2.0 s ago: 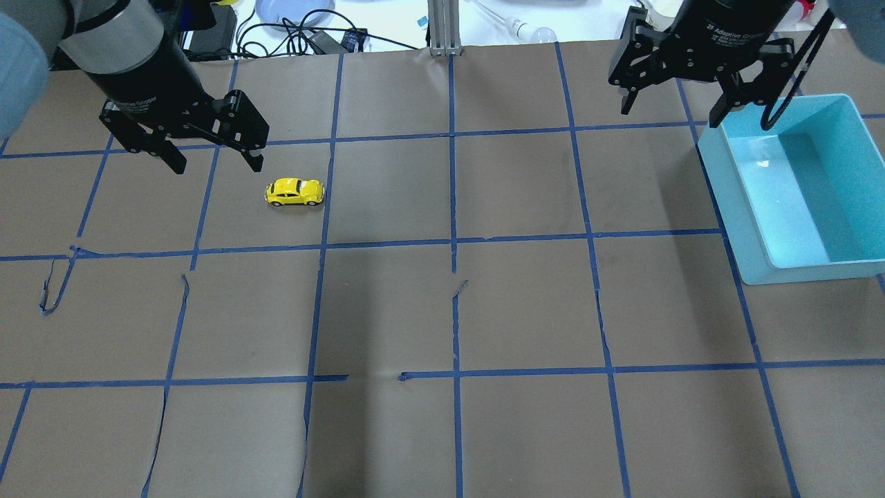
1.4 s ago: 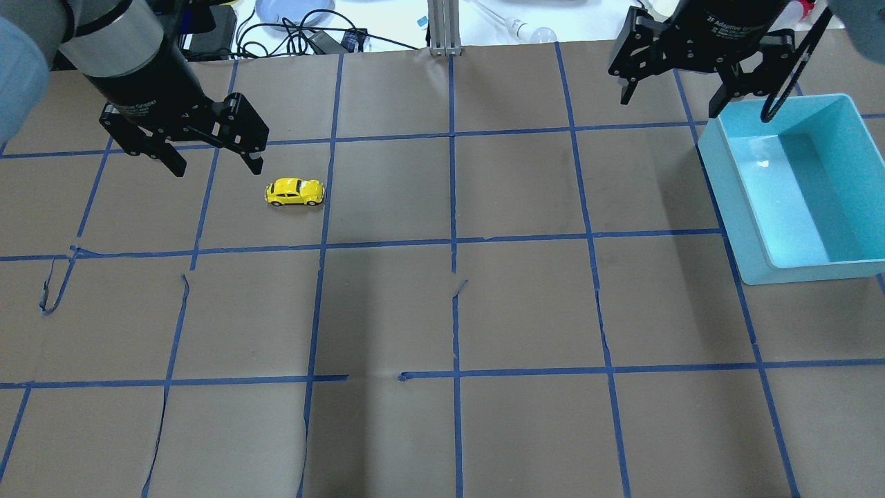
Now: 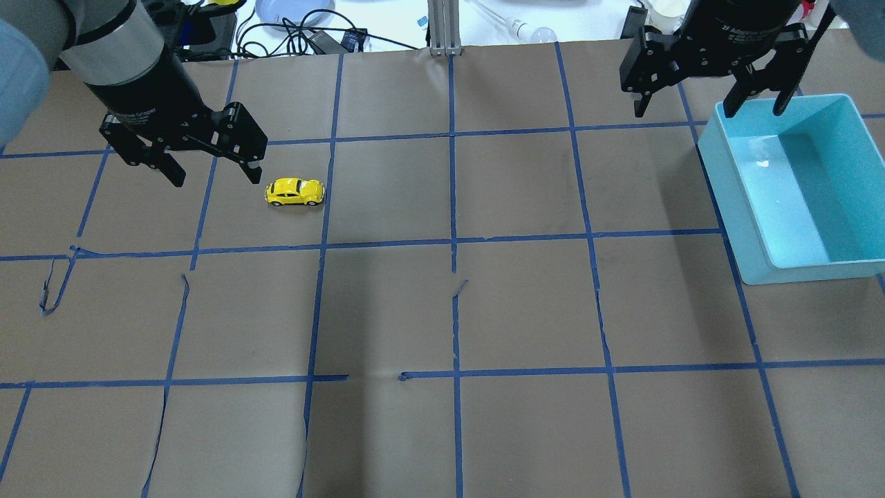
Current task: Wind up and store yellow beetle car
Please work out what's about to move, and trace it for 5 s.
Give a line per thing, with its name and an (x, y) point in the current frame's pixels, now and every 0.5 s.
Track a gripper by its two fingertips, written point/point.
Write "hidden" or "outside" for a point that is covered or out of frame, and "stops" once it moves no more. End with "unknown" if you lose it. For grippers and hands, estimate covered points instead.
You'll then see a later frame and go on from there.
robot's left gripper: (186, 182)/(256, 178) (189, 185)/(258, 181) (187, 191)/(257, 187) (197, 187)/(264, 180) (205, 194)/(267, 164) (222, 197)/(261, 152) (255, 189)/(268, 142) (277, 186)/(281, 144) (288, 198)/(292, 158) (289, 207)/(293, 169) (286, 210)/(290, 173)

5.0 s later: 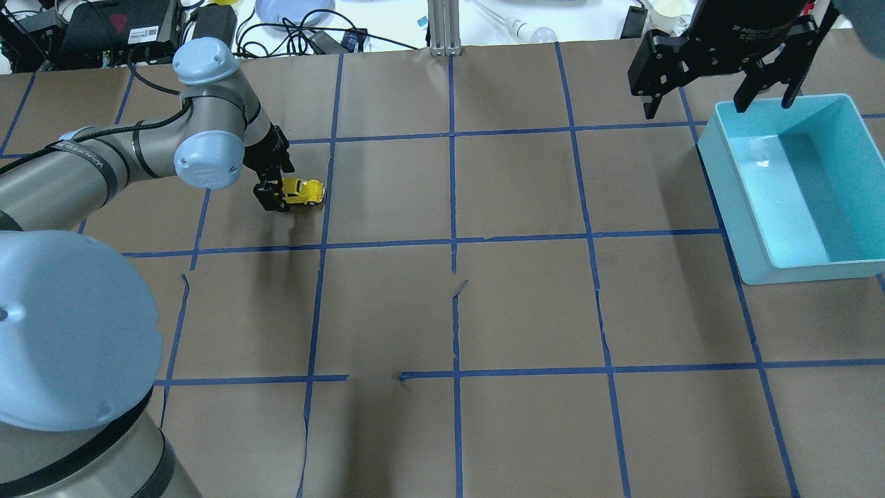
yellow beetle toy car: (295, 192) (297, 191) (314, 178) (337, 182) (348, 191) (347, 194) (336, 196) (306, 196) (277, 196) (258, 200) (272, 202)
robot's left gripper: (286, 210)/(290, 173) (290, 200)/(291, 182) (305, 185)/(306, 166) (335, 190)/(336, 171) (343, 199)/(344, 181) (342, 200)/(344, 183) (329, 202)/(331, 185) (305, 202)/(307, 184) (271, 205)/(274, 187) (246, 209)/(250, 191) (236, 214)/(244, 184)

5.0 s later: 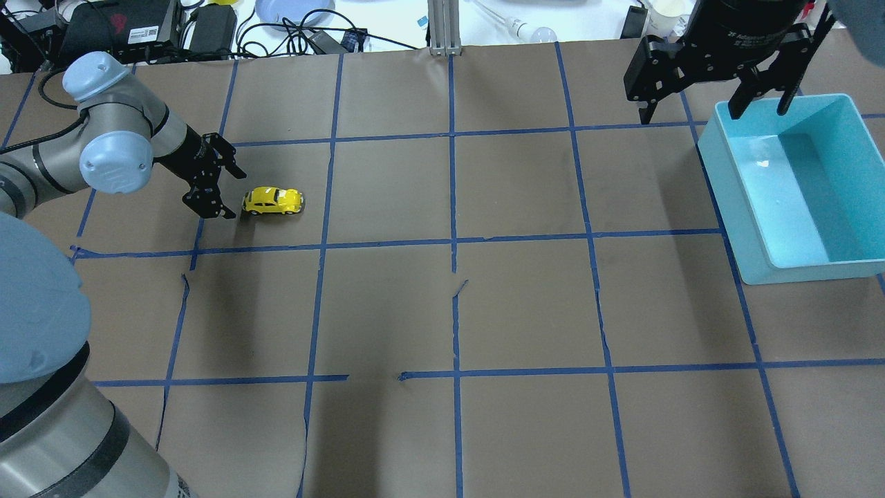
yellow beetle toy car: (272, 202) (448, 205) (623, 208) (669, 210) stops
robot's left gripper: (236, 214)/(244, 184) (208, 203)/(228, 162) (173, 174)/(220, 142) (196, 151)/(250, 126) (217, 137)/(275, 114) (225, 173)/(290, 151) (237, 203)/(306, 194) (223, 192)/(291, 187) (204, 186)/(271, 180) (183, 188)/(253, 187) (184, 190)/(254, 189)
robot's right gripper: (646, 118)/(729, 113) (646, 118)/(729, 114) (646, 119)/(729, 114) (647, 120)/(730, 116) (640, 147)/(718, 142) (619, 204)/(685, 194) (614, 234)/(657, 204) (621, 244)/(641, 199) (638, 242)/(635, 194) (656, 236)/(637, 193) (668, 236)/(647, 199)

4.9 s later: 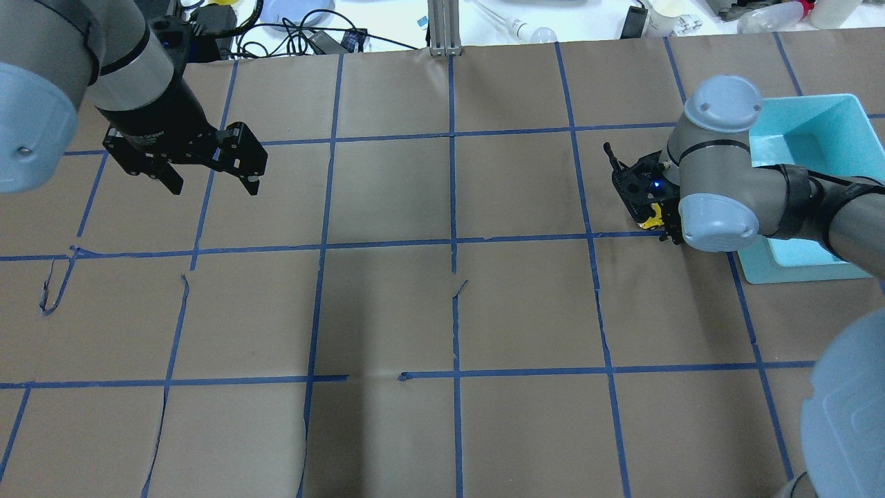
yellow beetle toy car: (664, 212) (668, 211) (675, 207) (682, 194) (707, 156) (756, 151) (794, 174) (792, 201) (788, 212) stops
robot's left gripper: (184, 189)/(254, 188) (187, 190)/(256, 189) (191, 189)/(260, 188) (198, 188)/(266, 186) (196, 186)/(264, 182) (195, 186)/(263, 182) (202, 187)/(270, 181) (208, 186)/(275, 177) (204, 185)/(271, 175) (203, 183)/(270, 174) (198, 179)/(266, 170)
robot's right gripper: (665, 236)/(642, 197) (672, 234)/(653, 201) (671, 220)/(660, 200) (674, 208)/(665, 186) (696, 168)/(687, 145) (747, 159)/(737, 136) (795, 180)/(785, 157) (787, 212)/(778, 190) (783, 222)/(773, 197) (812, 217)/(794, 171) (865, 186)/(845, 135)

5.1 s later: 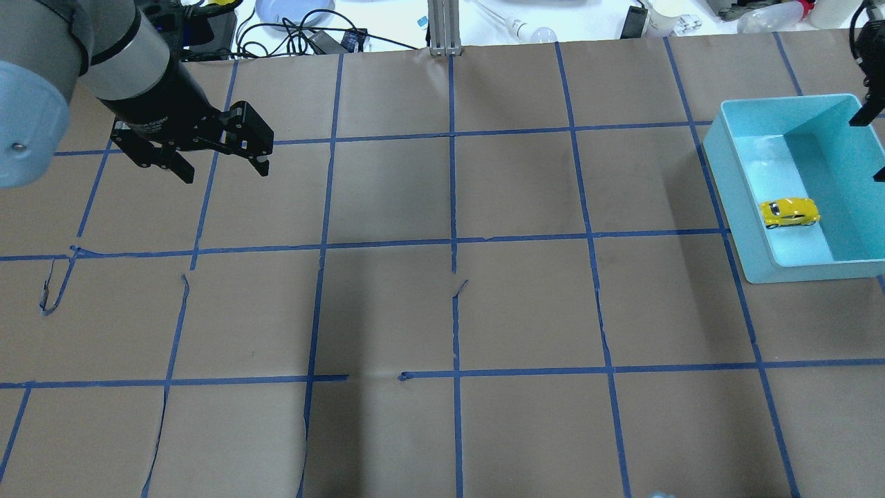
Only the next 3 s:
robot's left gripper: (195, 178)/(263, 169) (185, 174)/(254, 170) (170, 173)/(240, 176) (171, 172)/(240, 176) (171, 173)/(241, 176) (170, 170)/(240, 174) (179, 170)/(247, 172)
robot's right gripper: (881, 177)/(861, 125) (862, 159)/(862, 106) (749, 142)/(784, 96) (638, 141)/(701, 112) (607, 138)/(680, 124) (603, 130)/(676, 117) (603, 130)/(676, 117)

